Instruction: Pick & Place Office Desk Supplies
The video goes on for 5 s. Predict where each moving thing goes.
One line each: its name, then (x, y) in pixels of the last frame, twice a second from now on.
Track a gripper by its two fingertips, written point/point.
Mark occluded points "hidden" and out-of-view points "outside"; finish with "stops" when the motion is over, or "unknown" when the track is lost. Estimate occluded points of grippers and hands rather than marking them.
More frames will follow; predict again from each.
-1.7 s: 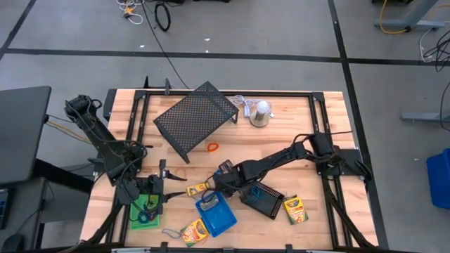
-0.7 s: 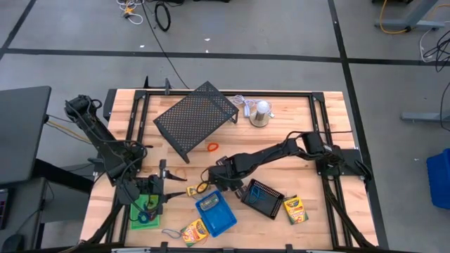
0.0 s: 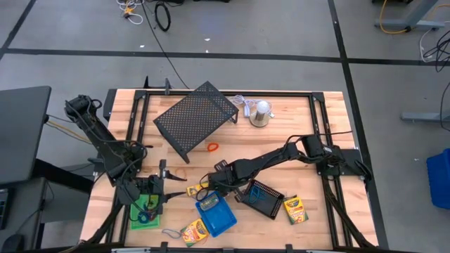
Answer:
robot's right gripper: (228, 182)/(228, 182) (230, 172)/(230, 172) (230, 173)/(229, 171) (236, 183)/(231, 176) (232, 186)/(228, 180) (233, 187)/(229, 181) (230, 184)/(230, 183) (229, 178)/(229, 178) (231, 174)/(231, 174) (248, 183)/(248, 183) (254, 198)/(254, 198)

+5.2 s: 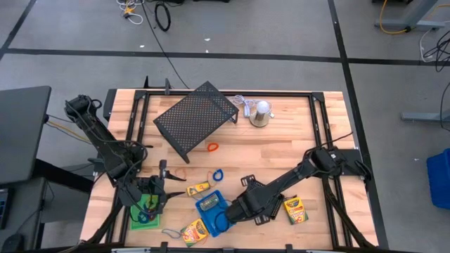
blue rubber band: (231, 204) (228, 199) hidden hidden (247, 197) stops
robot's left gripper: (186, 181)/(185, 192) (186, 181)/(185, 192) (186, 181)/(185, 193) (187, 186)/(185, 197) (192, 183)/(192, 192) (191, 182)/(193, 191) (193, 185)/(194, 193) (194, 189)/(194, 189) (194, 184)/(194, 184) (192, 185)/(192, 185) (191, 180)/(192, 185)
robot's right gripper: (255, 198)/(255, 198) (252, 199)/(250, 194) (247, 198)/(244, 188) (222, 208)/(218, 196) (221, 195)/(217, 183) (235, 182)/(234, 170) stops

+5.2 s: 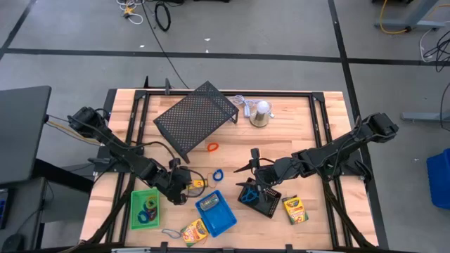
blue rubber band: (198, 193) (198, 193) (198, 193) (196, 191) (196, 190) (199, 186) (208, 180) (222, 174) (229, 163) (232, 162) (236, 166)
robot's left gripper: (191, 182)/(192, 183) (192, 183)/(193, 190) (192, 186)/(192, 187) (193, 187)/(193, 187) (190, 187)/(190, 188) (192, 184)/(192, 185) (201, 180)/(201, 180) (219, 170)/(219, 170) (227, 159)/(227, 159) (230, 157)/(230, 158) (234, 163)/(234, 164)
robot's right gripper: (236, 184)/(234, 172) (236, 184)/(234, 173) (236, 184)/(234, 173) (236, 184)/(234, 172) (236, 184)/(234, 172) (236, 184)/(234, 172) (237, 180)/(235, 168) (239, 179)/(237, 168) (237, 172)/(236, 161) (237, 167)/(235, 157) (237, 167)/(237, 166)

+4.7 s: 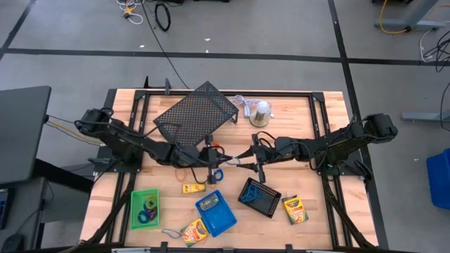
blue rubber band: (233, 161) (238, 169) (252, 187) (253, 190) stops
robot's left gripper: (233, 159)/(233, 159) (233, 168)/(233, 171) (232, 170)/(231, 175) (230, 170)/(229, 175) (220, 172)/(220, 177) (194, 202)/(192, 207) (180, 217)/(177, 226) (177, 223)/(175, 235) (172, 219)/(170, 232) (173, 222)/(173, 230) (172, 226)/(172, 226)
robot's right gripper: (236, 166)/(235, 159) (240, 174)/(240, 173) (252, 191)/(252, 191) (261, 198)/(260, 194) (262, 205)/(258, 194) (250, 203)/(246, 192) (247, 199)/(244, 188) (247, 196)/(244, 185) stops

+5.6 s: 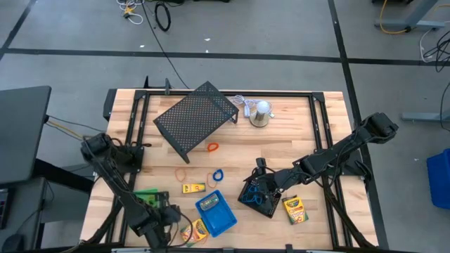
blue rubber band: hidden (184, 202) (196, 196) (217, 186) (233, 179) (234, 183) (237, 186) (244, 187) (251, 189) (253, 191) (253, 193)
robot's left gripper: (174, 214)/(174, 214) (180, 202)/(180, 202) (190, 190)/(190, 190) (216, 182)/(216, 182) (232, 174)/(232, 174) (233, 177)/(233, 177) (239, 196)/(238, 197) (208, 168)/(208, 169) (198, 164)/(198, 165) (197, 166)/(197, 166) (195, 167)/(194, 173)
robot's right gripper: (246, 193)/(243, 181) (243, 191)/(241, 179) (241, 194)/(237, 182) (233, 195)/(229, 183) (231, 192)/(228, 180) (229, 182)/(229, 181) (231, 187)/(231, 187) (235, 189)/(235, 189) (252, 196)/(252, 196) (256, 199)/(256, 198) (257, 204)/(253, 193)

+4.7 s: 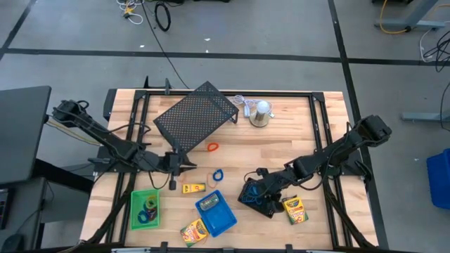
blue rubber band: (253, 191) (253, 194) (255, 197) (256, 200) stops
thin orange rubber band: (181, 174) (181, 174) (181, 174) (181, 174) hidden hidden hidden (198, 187) (211, 190) (222, 192) (226, 191)
robot's left gripper: (197, 166)/(197, 168) (194, 166)/(193, 174) (186, 173)/(185, 181) (179, 176)/(179, 184) (179, 174)/(178, 182) (179, 179)/(179, 181) (181, 184)/(181, 184) (188, 183)/(188, 183) (205, 185)/(205, 185) (219, 191)/(219, 191) (224, 190)/(224, 190)
robot's right gripper: (257, 201)/(255, 196) (258, 206)/(254, 194) (261, 208)/(257, 197) (261, 200)/(258, 189) (262, 200)/(258, 188) (262, 200)/(258, 188) (261, 200)/(258, 188) (247, 199)/(244, 187) (234, 192)/(230, 179) (231, 192)/(225, 180) (231, 192)/(225, 180)

